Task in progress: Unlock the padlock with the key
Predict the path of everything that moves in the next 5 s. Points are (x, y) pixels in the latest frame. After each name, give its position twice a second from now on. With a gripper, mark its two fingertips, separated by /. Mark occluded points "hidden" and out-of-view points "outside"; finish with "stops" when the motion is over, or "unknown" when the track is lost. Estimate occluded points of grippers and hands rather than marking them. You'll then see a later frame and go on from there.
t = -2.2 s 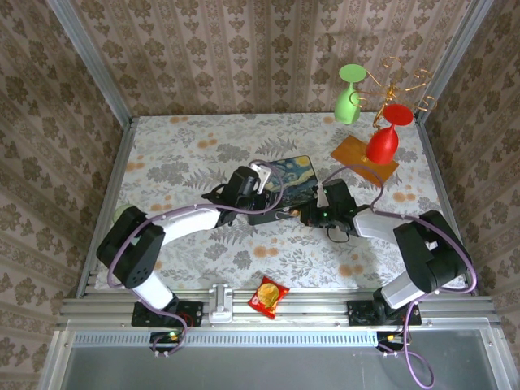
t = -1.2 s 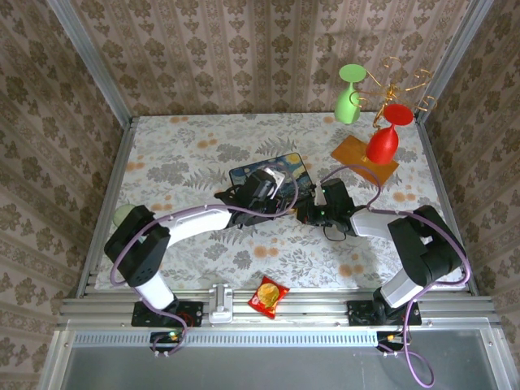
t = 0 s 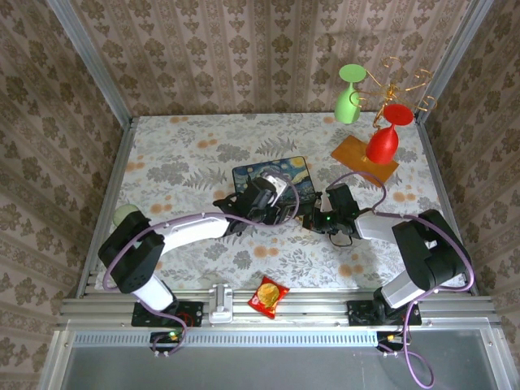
brass padlock: (292, 216) (292, 216) (292, 216) (292, 216) (292, 217) (292, 217) (292, 217) (290, 219) (286, 224) stops
robot's left gripper: (269, 201)/(283, 209) (271, 201)/(281, 213) (272, 201)/(281, 213) (272, 200)/(281, 213) (272, 200)/(282, 212) (272, 200)/(282, 211) (272, 200)/(282, 211) (271, 200)/(284, 211) (259, 225)/(268, 229) (267, 229)/(276, 231) (278, 224)/(282, 224)
robot's right gripper: (303, 223)/(303, 223) (303, 224)/(304, 224) (301, 220)/(306, 222) (295, 222)/(307, 217) (288, 224)/(302, 217) (289, 224)/(302, 218) (290, 226)/(297, 222) (292, 225)/(297, 224) (289, 228)/(293, 226) stops

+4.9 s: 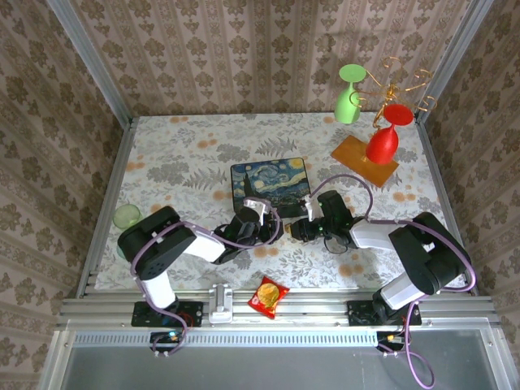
Starry Night painted box: (271, 190) (272, 188) (269, 188) (269, 188) (270, 187) (271, 185) (272, 182) (272, 182) (270, 181) (260, 181) (258, 181)
brass padlock: (285, 225) (284, 225) (280, 223) (280, 222) (281, 221) (281, 218) (281, 214) (282, 212) (283, 209) (281, 205) (284, 202)
robot's left gripper: (275, 224)/(283, 225) (281, 221)/(282, 221) (280, 221)/(280, 221) (279, 221)/(279, 221) (273, 222)/(281, 222) (269, 180)/(282, 184) (274, 188)/(280, 192) (275, 188)/(281, 192) (275, 188)/(281, 192) (275, 189)/(281, 194) (272, 191)/(280, 198)
robot's right gripper: (290, 230)/(293, 229) (288, 229)/(293, 227) (282, 226)/(289, 223) (282, 230)/(289, 227) (285, 230)/(287, 229) (288, 229)/(290, 229) (279, 225)/(281, 226) (281, 221)/(283, 222) (281, 219)/(283, 220) (279, 208)/(281, 209) (288, 202)/(289, 203)

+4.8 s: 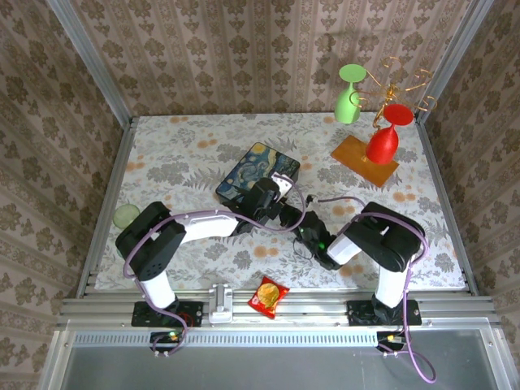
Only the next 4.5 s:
Starry Night painted box: (258, 181) (258, 181) (255, 182) (244, 185) (237, 188) (236, 190) (238, 190) (245, 189) (251, 186) (251, 186)
brass padlock: (282, 203) (287, 201) (295, 202) (303, 218) (310, 228) (315, 230) stops
robot's left gripper: (273, 190)/(280, 197) (267, 193)/(278, 204) (256, 198)/(270, 213) (240, 201)/(257, 214) (224, 208)/(247, 222) (218, 208)/(247, 215) (195, 217)/(221, 210) (206, 184)/(228, 175) (165, 157)/(194, 152) (151, 192)/(179, 190)
robot's right gripper: (284, 206)/(285, 207) (289, 201)/(290, 202) (295, 201)/(297, 202) (295, 220)/(297, 221) (305, 230)/(307, 232) (312, 233)/(315, 234) (317, 229)/(329, 231) (326, 215)/(339, 216) (343, 186)/(373, 187) (355, 182)/(383, 185)

